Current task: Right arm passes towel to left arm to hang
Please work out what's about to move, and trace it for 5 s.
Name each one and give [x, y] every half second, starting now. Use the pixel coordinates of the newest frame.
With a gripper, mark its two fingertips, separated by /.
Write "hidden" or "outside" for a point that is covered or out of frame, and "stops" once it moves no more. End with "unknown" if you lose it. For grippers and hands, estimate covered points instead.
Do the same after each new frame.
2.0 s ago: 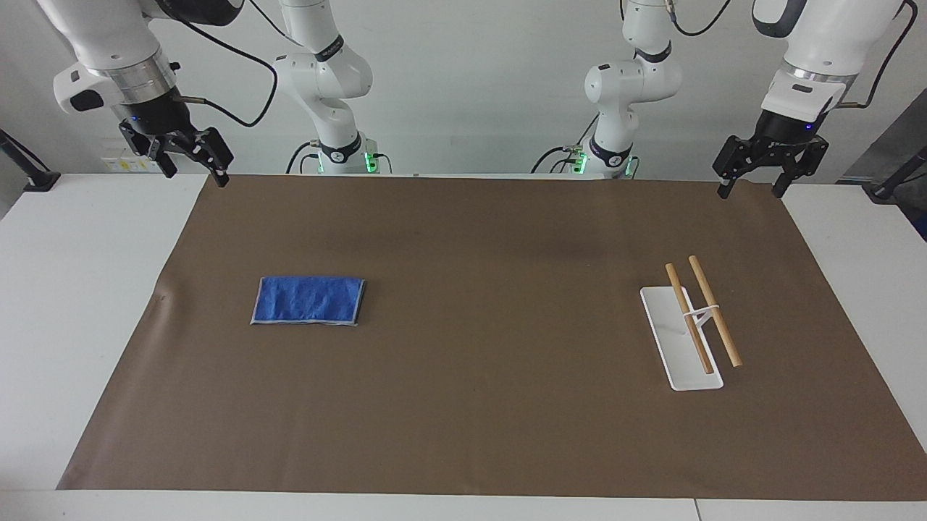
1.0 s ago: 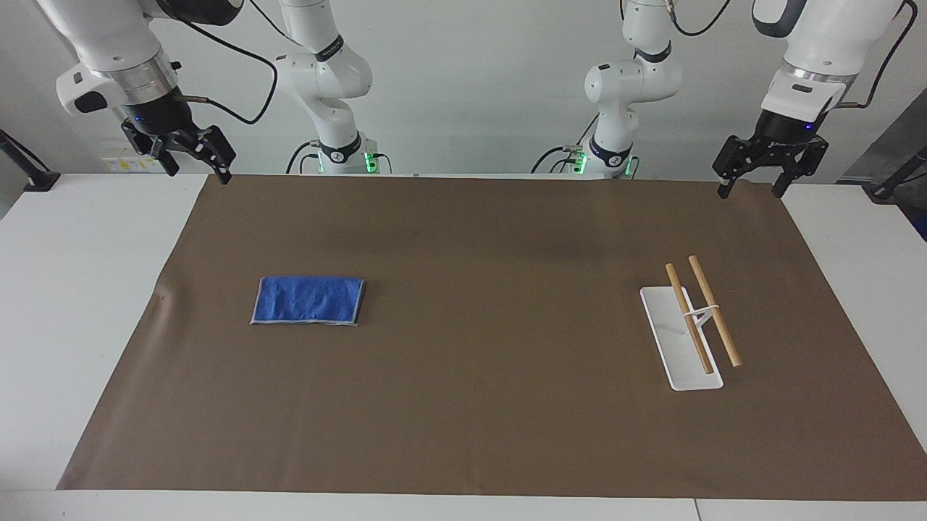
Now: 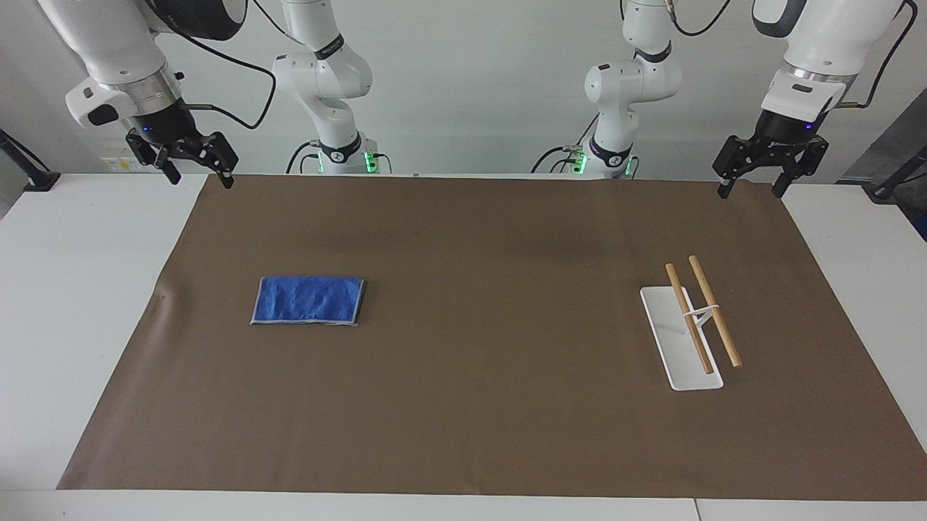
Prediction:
blue towel: [309, 301] [309, 301] [309, 301] [309, 301] [309, 301] [309, 301] [309, 301] [309, 302] [311, 309] [323, 319] [374, 312]
robot's left gripper: [727, 194]/[777, 193] [727, 194]/[777, 193] [727, 194]/[777, 193] [727, 194]/[777, 193] [727, 194]/[777, 193] [727, 194]/[777, 193] [726, 194]/[776, 193] [728, 192]/[777, 191] [735, 192]/[784, 189] [733, 192]/[782, 190] [700, 200]/[734, 197]
robot's right gripper: [178, 181]/[227, 184] [189, 203]/[236, 206] [214, 242]/[259, 243] [238, 284]/[280, 282] [261, 296]/[301, 292] [269, 298]/[308, 294] [271, 299]/[308, 294] [286, 301]/[299, 300] [287, 305]/[289, 305] [319, 302]/[320, 302] [390, 288]/[392, 288]

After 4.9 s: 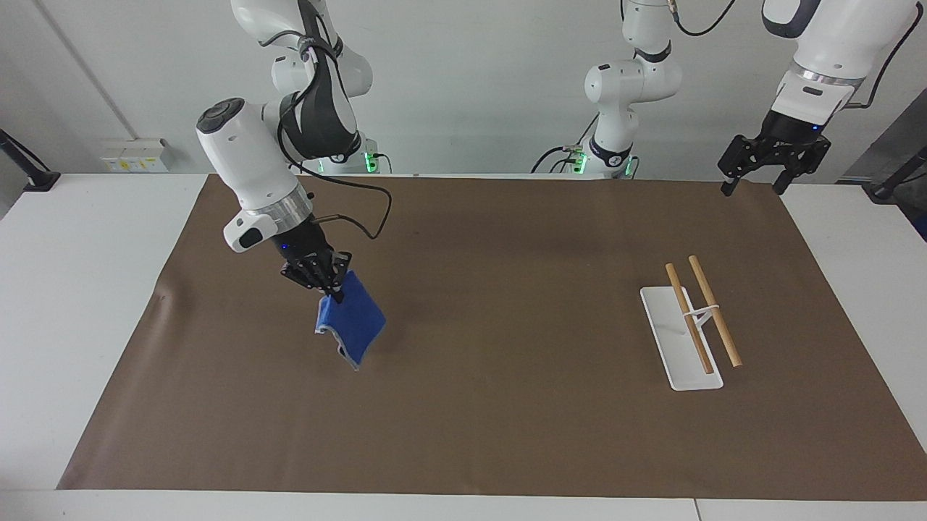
blue towel: [350, 318] [430, 296] [486, 284] [522, 275] [530, 274] [532, 275] [540, 284] [567, 302] [638, 324] [670, 329] [690, 331]
robot's left gripper: [711, 194]/[751, 193] [665, 219]/[689, 213] [610, 241]/[622, 232] [564, 271]/[569, 260] [558, 289]/[561, 278] [562, 289]/[563, 286] [564, 288]/[564, 288] [581, 297]/[582, 297] [659, 320]/[660, 320] [699, 326]/[699, 326] [729, 322]/[729, 322]
robot's right gripper: [368, 294]/[370, 293] [436, 275]/[437, 276] [486, 268]/[487, 268] [502, 267]/[502, 268] [512, 263]/[512, 264] [512, 264]/[512, 264] [511, 263]/[512, 266] [467, 281]/[480, 286] [358, 321]/[397, 318] [286, 290]/[333, 290] [237, 223]/[285, 227]

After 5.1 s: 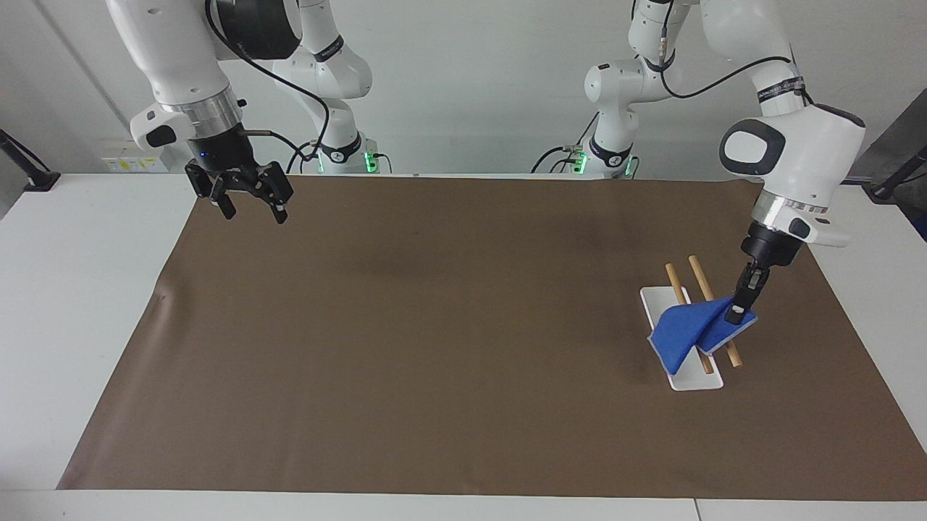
blue towel: [697, 331] [731, 298] [730, 304] [724, 316] [724, 324] [720, 323] [702, 326] stops
robot's left gripper: [742, 319]/[743, 318] [777, 286]/[778, 286] [779, 295]/[779, 295] [780, 323]/[780, 322] [778, 334]/[778, 333] [773, 337]/[773, 336] [778, 342]/[777, 326] [765, 335]/[770, 319] [763, 281]/[786, 273] [747, 239]/[775, 235] [737, 214]/[786, 208]
robot's right gripper: [228, 208]/[275, 212] [183, 162]/[230, 169] [184, 167]/[232, 174] [189, 181]/[235, 189] stops

